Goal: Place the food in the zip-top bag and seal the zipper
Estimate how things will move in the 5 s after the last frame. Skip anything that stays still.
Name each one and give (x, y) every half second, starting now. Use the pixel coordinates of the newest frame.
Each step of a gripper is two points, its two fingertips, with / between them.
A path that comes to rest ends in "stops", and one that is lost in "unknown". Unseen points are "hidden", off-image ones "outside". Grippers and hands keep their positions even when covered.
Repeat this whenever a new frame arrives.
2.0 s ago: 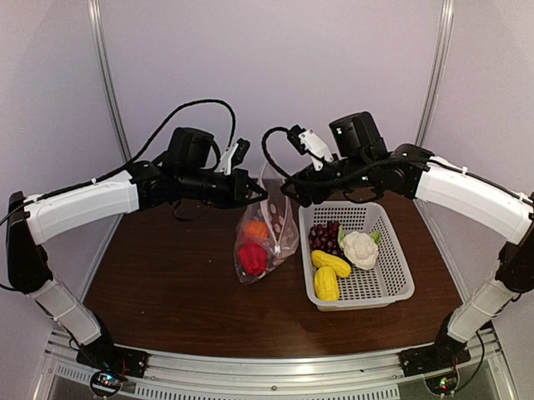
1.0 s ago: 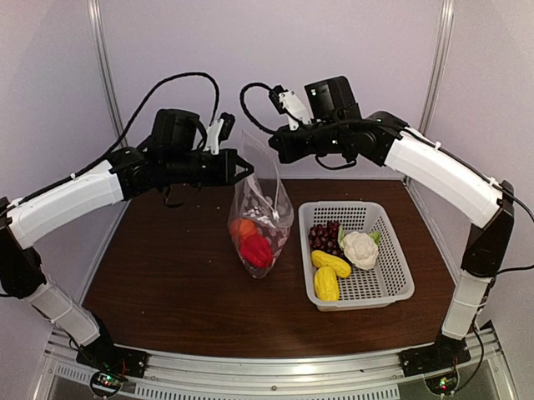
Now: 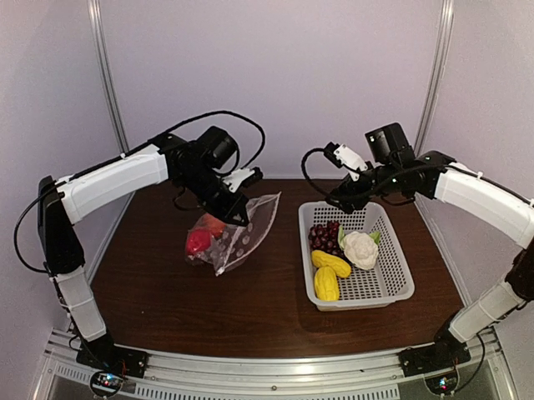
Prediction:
clear zip-top bag: (234, 233) (248, 232) (241, 226) (239, 224) (239, 224) (238, 224) (241, 224) (245, 226) (247, 230) (258, 227) (254, 228)
red toy pepper: (199, 242) (212, 245) (211, 245) (210, 244) (210, 244) (210, 244) (212, 245) (217, 249) (232, 257) (256, 264) (246, 269)
orange toy fruit: (214, 224) (234, 231) (228, 227) (226, 226) (226, 226) (226, 226) (228, 226) (231, 228) (239, 233) (258, 238) (246, 246)
plump yellow toy vegetable: (326, 284) (326, 284) (326, 284) (329, 285) (333, 284) (339, 267) (332, 211) (301, 176) (265, 176) (254, 166) (253, 183)
robot's left gripper: (247, 224)/(247, 224) (268, 224)/(268, 224) (252, 205)/(252, 205) (248, 199)/(248, 199) (247, 198)/(247, 198) (247, 198)/(247, 198) (249, 197)/(249, 197) (253, 196)/(253, 196) (248, 187)/(248, 187) (242, 181)/(242, 181) (237, 184)/(237, 184)
robot's right gripper: (326, 200)/(342, 184) (341, 254)/(349, 234) (335, 279)/(341, 261) (327, 287)/(334, 275) (324, 286)/(331, 277) (333, 265)/(338, 255) (328, 201)/(333, 189) (291, 168)/(296, 158) (259, 173)/(266, 163) (248, 158)/(259, 149) (245, 182)/(257, 168)

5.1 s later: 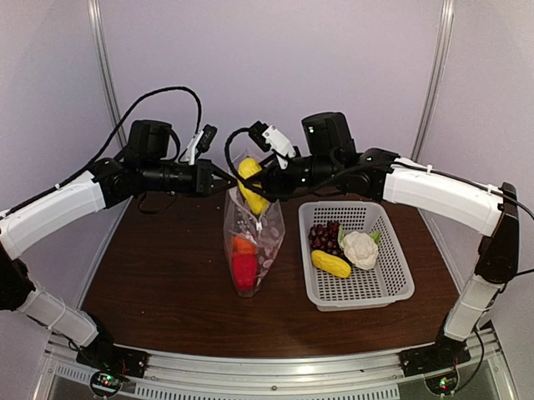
plump yellow toy vegetable: (253, 186) (256, 254) (255, 254) (256, 256) (259, 258) stops
robot's left gripper: (236, 184)/(236, 184) (235, 185)/(235, 185) (234, 188)/(234, 188) (236, 196)/(236, 196) (238, 204)/(238, 204) (236, 207)/(236, 207) (236, 207)/(236, 207) (236, 207)/(236, 207) (236, 207)/(236, 207) (238, 210)/(238, 210) (240, 217)/(240, 217)
robot's right gripper: (244, 184)/(258, 168) (257, 157)/(277, 136) (323, 188)/(340, 168) (333, 249)/(341, 231) (330, 264)/(336, 249) (329, 268)/(336, 251) (327, 269)/(334, 255) (328, 273)/(335, 259) (337, 250)/(343, 237) (330, 265)/(336, 251) (326, 272)/(333, 259)

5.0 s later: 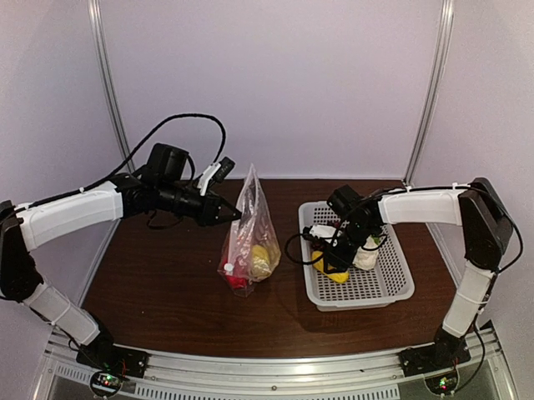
clear zip-top bag: (250, 238) (251, 238) (257, 235) (268, 237) (268, 238) (271, 235) (268, 232) (264, 230) (256, 204) (220, 208) (229, 241)
red toy pepper: (235, 272) (235, 272) (238, 269) (246, 273) (248, 273) (256, 272) (251, 272) (246, 272) (256, 244) (195, 243) (197, 279)
orange toy fruit: (238, 244) (238, 244) (244, 243) (248, 251) (249, 251) (255, 249) (249, 250) (242, 250) (253, 222) (196, 219) (195, 257)
plump yellow toy vegetable: (259, 262) (260, 262) (264, 262) (270, 265) (271, 263) (278, 259) (272, 260) (266, 261) (272, 230) (216, 236) (221, 271)
slender yellow toy corn: (330, 267) (337, 247) (327, 195) (298, 155) (272, 170) (272, 186) (265, 210) (257, 234) (261, 206) (210, 209) (219, 248)
robot's left gripper: (240, 216)/(240, 216) (241, 217)/(241, 217) (260, 198)/(260, 198) (272, 202)/(272, 202) (268, 196)/(268, 196) (260, 190)/(260, 190) (256, 189)/(256, 189) (256, 190)/(256, 190) (236, 184)/(236, 184) (219, 169)/(219, 169) (245, 198)/(245, 198)
robot's right gripper: (326, 272)/(333, 258) (334, 257)/(339, 247) (327, 187)/(333, 177) (293, 154)/(297, 148) (272, 169)/(277, 163) (271, 192)/(278, 184) (271, 194)/(287, 180) (280, 187)/(292, 180) (262, 161)/(262, 161) (250, 171)/(250, 170) (295, 173)/(306, 165)

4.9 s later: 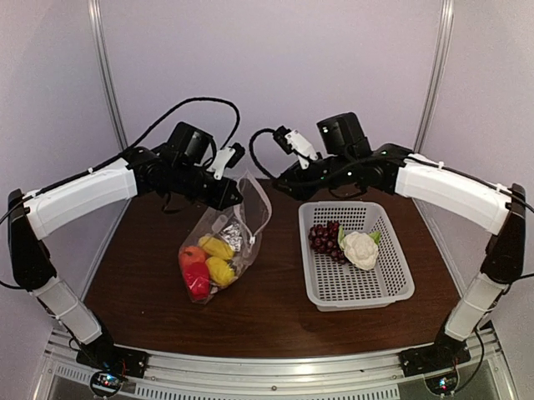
clear zip-top bag: (227, 241) (239, 242) (235, 242) (234, 241) (233, 239) (232, 239) (232, 239) (234, 238) (239, 236) (240, 234) (242, 233)
red toy pepper: (196, 280) (204, 276) (202, 275) (202, 275) (202, 275) (202, 275) (202, 275) (203, 275) (207, 274) (211, 273) (214, 272)
orange toy fruit: (192, 258) (208, 253) (209, 252) (209, 252) (207, 253) (207, 253) (207, 253) (207, 253) (207, 253) (209, 252) (212, 250)
plump yellow toy vegetable: (219, 271) (228, 272) (227, 272) (227, 272) (226, 271) (226, 271) (226, 271) (227, 270) (231, 267) (234, 264) (238, 263)
slender yellow toy corn: (216, 248) (232, 248) (232, 248) (231, 248) (230, 247) (230, 247) (230, 246) (231, 245) (231, 243) (233, 242) (234, 240)
white toy cauliflower: (360, 248) (360, 248) (360, 248) (360, 248) (359, 248) (357, 242) (358, 223) (339, 187) (288, 165) (274, 173) (274, 190)
robot's left gripper: (242, 200)/(242, 200) (253, 213)/(253, 213) (245, 213)/(245, 213) (242, 210)/(242, 210) (237, 206)/(237, 206) (236, 204)/(236, 204) (236, 204)/(236, 204) (241, 203)/(241, 203) (249, 195)/(249, 195) (250, 189)/(250, 189) (246, 185)/(246, 185)
robot's right gripper: (275, 184)/(284, 177) (331, 206)/(344, 192) (356, 247)/(370, 225) (367, 249)/(380, 229) (363, 259)/(374, 241) (354, 260)/(370, 236) (367, 242)/(380, 225) (343, 183)/(356, 169) (290, 168)/(298, 168) (276, 174)/(284, 177) (277, 193)/(287, 195)

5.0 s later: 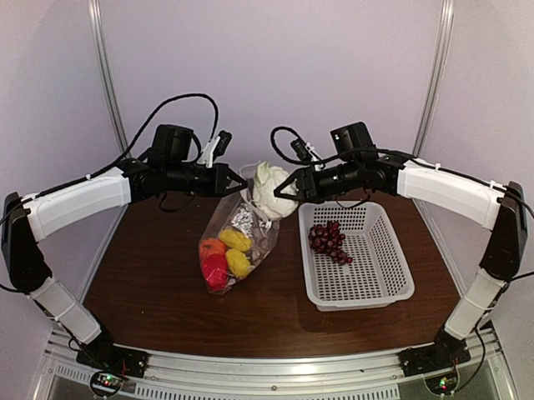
clear zip-top bag: (242, 233) (242, 233) (243, 233) (241, 233) (242, 232) (249, 220) (240, 207) (228, 220) (236, 231) stops
red toy pepper: (214, 272) (214, 270) (214, 270) (212, 271) (213, 271) (231, 263) (227, 252) (203, 262) (209, 268) stops
orange toy fruit: (212, 250) (212, 249) (212, 248) (209, 250) (209, 250) (229, 243) (227, 231) (204, 240) (212, 246) stops
plump yellow toy vegetable: (238, 262) (237, 262) (237, 262) (236, 260) (237, 260) (254, 252) (248, 241) (227, 254) (235, 266) stops
slender yellow toy corn: (234, 240) (235, 239) (235, 240) (231, 242) (232, 241) (249, 233) (248, 217) (223, 227) (233, 241) stops
white toy cauliflower: (275, 192) (268, 194) (271, 193) (250, 227) (253, 229) (251, 223) (233, 220) (214, 233) (227, 245) stops
robot's left gripper: (246, 185)/(246, 185) (247, 184)/(247, 184) (247, 185)/(247, 185) (247, 188)/(247, 188) (246, 188)/(246, 188) (243, 187)/(243, 187) (217, 165)/(217, 165) (223, 189)/(223, 189) (243, 186)/(243, 186) (232, 198)/(232, 198) (228, 193)/(228, 193)
robot's right gripper: (276, 195)/(286, 197) (265, 199)/(281, 201) (271, 183)/(292, 183) (274, 183)/(295, 180) (281, 200)/(296, 196) (278, 196)/(278, 196) (255, 169)/(255, 169) (250, 187)/(260, 179) (324, 193)/(338, 176) (342, 231)/(352, 215) (330, 236)/(342, 216)

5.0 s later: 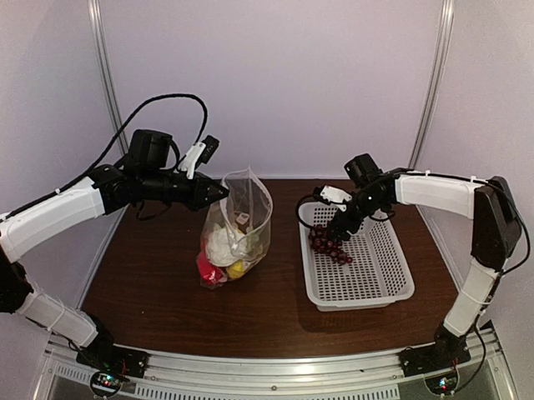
bunch of purple grapes: (329, 242) (329, 242) (329, 242) (336, 245) (328, 195) (296, 176) (244, 181) (239, 194) (246, 207) (249, 217) (250, 227)
robot's right gripper: (329, 235)/(341, 215) (327, 245)/(337, 226) (327, 249)/(336, 232) (341, 241)/(343, 238) (340, 202)/(341, 199) (316, 146)/(317, 144) (252, 170)/(253, 169) (246, 187)/(246, 186) (254, 199)/(255, 198) (251, 195)/(252, 193) (244, 192)/(253, 175)

